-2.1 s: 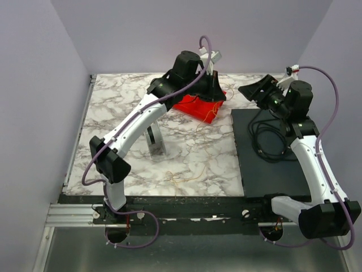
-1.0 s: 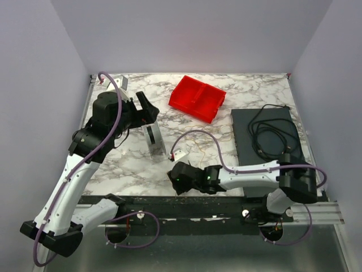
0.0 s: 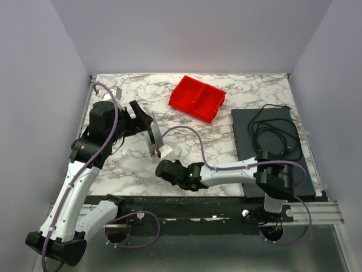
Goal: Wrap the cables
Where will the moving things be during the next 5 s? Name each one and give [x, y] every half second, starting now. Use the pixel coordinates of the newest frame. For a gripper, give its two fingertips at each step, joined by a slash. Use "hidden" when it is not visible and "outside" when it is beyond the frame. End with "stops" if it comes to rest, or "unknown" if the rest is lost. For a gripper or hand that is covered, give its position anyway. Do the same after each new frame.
thin yellow cable: [182, 160] [194, 149] [183, 142] [179, 142] [175, 139] [171, 134] [167, 133] [163, 134] [161, 134] [159, 140] [155, 133]
robot's left gripper: [135, 123]/[151, 118] [143, 132]/[155, 129] [149, 135]/[158, 133] [151, 131]/[159, 130] [152, 129]/[160, 128] [158, 123]/[158, 123] [155, 121]/[155, 121] [156, 122]/[156, 122] [155, 126]/[155, 126] [157, 136]/[157, 136] [158, 138]/[158, 138]
robot's right gripper: [172, 172]/[172, 172] [174, 139]/[174, 139] [166, 130]/[166, 130] [160, 131]/[160, 131] [159, 131]/[159, 131] [160, 136]/[161, 136] [159, 144]/[162, 142] [152, 154]/[159, 146] [169, 140]/[169, 140] [172, 129]/[172, 129] [164, 119]/[164, 119]

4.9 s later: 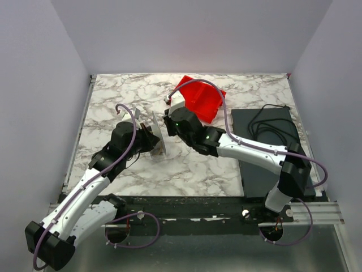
white spool with black hub: [155, 138] [155, 138] [155, 139] [156, 140] [156, 141] [156, 141] [156, 137] [153, 134] [152, 134] [153, 133] [163, 137]
thin yellow cable: [157, 136] [149, 123] [150, 122] [156, 129] [158, 133] [161, 138] [163, 140] [163, 140] stops
robot's left gripper: [158, 138]/[158, 138] [156, 138]/[160, 137] [148, 140]/[153, 139] [141, 141]/[147, 138] [141, 145]/[151, 142] [143, 144]/[153, 142] [147, 140]/[158, 139] [148, 144]/[158, 143] [148, 144]/[158, 143] [148, 143]/[157, 141] [154, 142]/[154, 142]
robot's right gripper: [166, 120]/[166, 120] [158, 121]/[158, 121] [158, 122]/[158, 122] [158, 132]/[158, 132] [153, 137]/[153, 137] [153, 143]/[153, 143] [157, 142]/[157, 142] [153, 146]/[153, 146] [152, 147]/[152, 147] [153, 147]/[153, 147] [151, 144]/[151, 144]

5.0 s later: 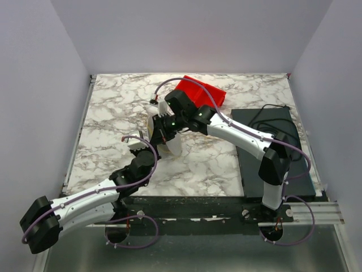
white spool with black hub: [163, 137] [163, 139] [162, 136] [160, 130] [154, 114] [151, 105] [145, 95] [140, 92] [157, 104] [167, 117] [168, 121]
thin yellow cable: [162, 138] [167, 137] [174, 127] [177, 119] [164, 116] [158, 116] [151, 114] [157, 124] [186, 132] [186, 121] [185, 118]
robot's left gripper: [154, 142]/[154, 142] [151, 144]/[151, 144] [153, 142]/[153, 142] [146, 134]/[146, 134] [140, 120]/[140, 120] [137, 111]/[137, 111] [133, 103]/[133, 103] [131, 98]/[131, 98] [147, 106]/[147, 106] [157, 116]/[157, 116] [155, 123]/[155, 123]
robot's right gripper: [151, 144]/[151, 144] [160, 134]/[160, 134] [176, 115]/[176, 115] [189, 112]/[189, 111] [170, 121]/[176, 119] [160, 126]/[165, 125] [155, 141]/[156, 141] [160, 145]/[160, 145] [178, 114]/[178, 114] [180, 100]/[180, 99] [189, 95]/[191, 94]

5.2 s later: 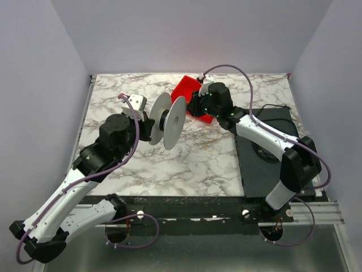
white spool with black hub: [167, 121] [168, 108] [161, 96] [150, 89] [146, 92] [151, 104] [160, 113] [166, 124] [169, 126] [171, 119] [166, 108]
thin yellow cable: [184, 118] [170, 108] [161, 110] [161, 126] [165, 135] [169, 124] [172, 122] [181, 121] [185, 120] [173, 115] [164, 108]
robot's left gripper: [153, 120]/[153, 120] [152, 111]/[152, 111] [146, 101]/[146, 101] [138, 92]/[138, 92] [134, 96]/[134, 96] [141, 104]/[141, 104] [148, 111]/[148, 111] [153, 121]/[153, 121] [158, 126]/[158, 126] [156, 119]/[156, 119] [150, 109]/[150, 109]
robot's right gripper: [186, 107]/[188, 106] [171, 122]/[173, 121] [158, 133]/[159, 132] [153, 150]/[154, 150] [162, 142]/[162, 142] [173, 117]/[173, 117] [173, 103]/[173, 103] [182, 96]/[183, 96] [185, 110]/[186, 109] [179, 122]/[180, 121] [171, 132]/[172, 131]

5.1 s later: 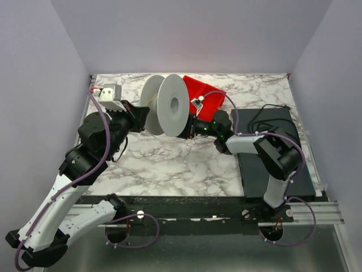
white spool with black hub: [165, 105] [164, 106] [163, 106] [166, 113] [171, 124] [172, 125] [171, 116] [169, 105] [166, 99] [168, 101] [172, 106]
thin yellow cable: [162, 106] [164, 108] [166, 110] [173, 118] [181, 126] [181, 123] [176, 116] [168, 105] [164, 99] [168, 101] hidden
robot's left gripper: [147, 107]/[147, 107] [138, 98]/[138, 98] [144, 98]/[144, 98] [157, 110]/[157, 110] [160, 123]/[160, 123] [160, 124]/[160, 124] [158, 114]/[158, 114] [155, 105]/[155, 105] [152, 98]/[152, 98] [154, 98]/[154, 98] [163, 105]/[163, 105]
robot's right gripper: [169, 135]/[169, 134] [159, 156]/[159, 156] [161, 140]/[161, 140] [181, 122]/[181, 122] [192, 115]/[193, 115] [198, 116]/[200, 115] [189, 120]/[191, 119] [180, 129]/[182, 129] [179, 132]/[180, 131] [173, 135]/[173, 135] [175, 137]/[175, 137]

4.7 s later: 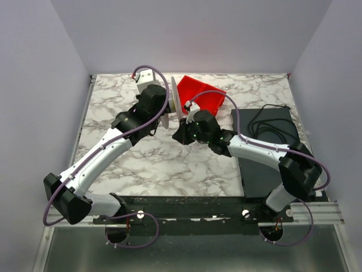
white spool with black hub: [170, 103] [174, 108] [175, 112] [175, 113] [175, 113] hidden [177, 120] [178, 121] [180, 120] [178, 117] [178, 112]
thin yellow cable: [171, 104] hidden hidden hidden hidden hidden hidden hidden [182, 121] [181, 118] [179, 112]
robot's left gripper: [159, 101]/[159, 101] [165, 107]/[165, 107] [166, 109]/[166, 109] [166, 110]/[166, 110] [166, 110]/[166, 110] [168, 111]/[168, 111] [169, 119]/[169, 119] [171, 116]/[171, 116] [171, 116]/[171, 116] [169, 114]/[169, 114] [168, 109]/[168, 109]
robot's right gripper: [173, 136]/[174, 136] [175, 139]/[175, 138] [174, 143]/[175, 142] [174, 143]/[176, 143] [176, 144]/[177, 143] [174, 134]/[175, 134] [176, 129]/[177, 129] [176, 127]/[177, 126] [186, 132]/[188, 132] [199, 132]/[203, 133] [189, 132]/[194, 134]

